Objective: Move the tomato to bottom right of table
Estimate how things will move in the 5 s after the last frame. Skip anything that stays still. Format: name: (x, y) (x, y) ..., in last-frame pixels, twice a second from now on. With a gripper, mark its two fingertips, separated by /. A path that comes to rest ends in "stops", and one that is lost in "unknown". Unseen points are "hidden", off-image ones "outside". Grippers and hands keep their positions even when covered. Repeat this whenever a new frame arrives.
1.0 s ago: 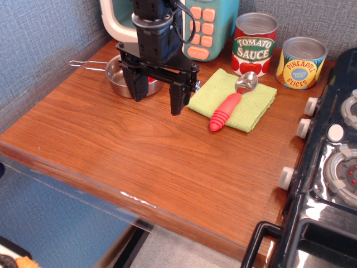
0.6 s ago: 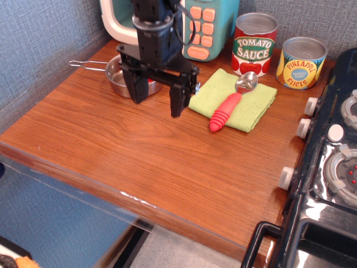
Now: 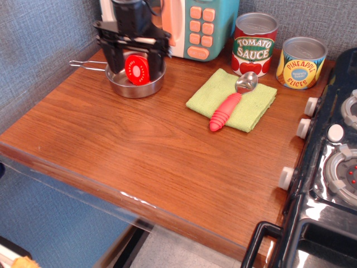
red toy tomato half: (139, 70) (141, 69) (142, 68) (143, 70) (140, 72) (160, 43) (212, 126) (222, 178) (226, 175) stops
black robot gripper: (117, 72)/(154, 79) (124, 69)/(159, 74) (131, 65)/(165, 68) (129, 75)/(159, 79) (128, 78)/(153, 82) (147, 50)/(177, 56) (196, 132)/(229, 145) (205, 182)/(238, 198) (201, 181)/(245, 202) (199, 127)/(247, 142) (144, 102)/(185, 114)

